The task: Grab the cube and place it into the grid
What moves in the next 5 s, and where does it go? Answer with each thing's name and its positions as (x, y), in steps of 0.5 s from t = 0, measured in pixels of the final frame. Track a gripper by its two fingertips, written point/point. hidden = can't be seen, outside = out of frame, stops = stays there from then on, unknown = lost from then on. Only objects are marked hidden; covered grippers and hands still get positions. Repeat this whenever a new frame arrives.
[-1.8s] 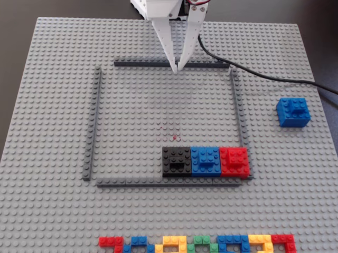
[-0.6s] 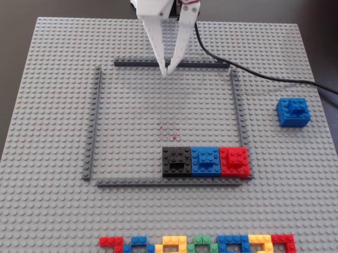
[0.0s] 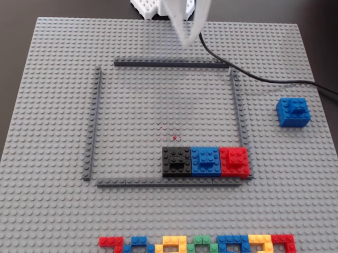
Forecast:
blue brick cube: (293, 112) (293, 112) (293, 112) (293, 112) (293, 112) (293, 112) (293, 112) (293, 112) (294, 113) (295, 110) (307, 87)
white gripper: (184, 46)/(189, 43) (217, 14)/(222, 11) (274, 27)/(278, 24) (302, 56)/(308, 54) (301, 85)/(324, 84) (295, 98)/(332, 98) (292, 105)/(332, 106) (290, 110)/(328, 110) (291, 109)/(316, 109) (292, 106)/(309, 104) (302, 82)/(320, 78)

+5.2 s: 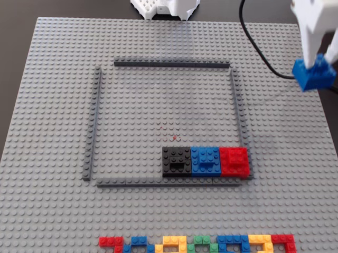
blue brick cube: (314, 73) (268, 44) (199, 42) (150, 82) (141, 129) (143, 155) (146, 163) (146, 164) (144, 161) stops
white gripper: (309, 67)/(327, 63) (260, 35)/(283, 30) (189, 31)/(212, 29) (139, 73)/(162, 72) (133, 121)/(151, 121) (135, 149)/(152, 149) (138, 157)/(155, 157) (138, 159)/(155, 159) (136, 157)/(153, 157) (136, 158)/(152, 158) (135, 159)/(152, 160)

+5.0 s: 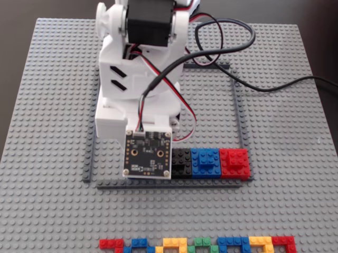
white gripper: (135, 159)/(152, 160) (138, 160)/(154, 160) (140, 161)/(157, 161) (140, 161)/(158, 161) (138, 161)/(168, 164) (136, 160)/(167, 167) (134, 143)/(167, 152) (151, 102)/(171, 104) (160, 44)/(169, 41) (162, 22)/(167, 19) (160, 36)/(166, 34)

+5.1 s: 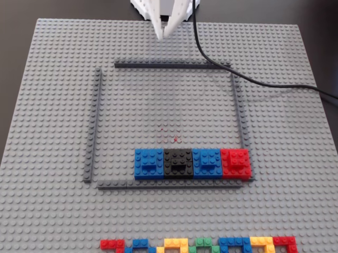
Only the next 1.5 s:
white gripper: (160, 40)/(165, 37) (163, 66)/(168, 63) (163, 70)/(168, 68) (163, 72)/(167, 70)

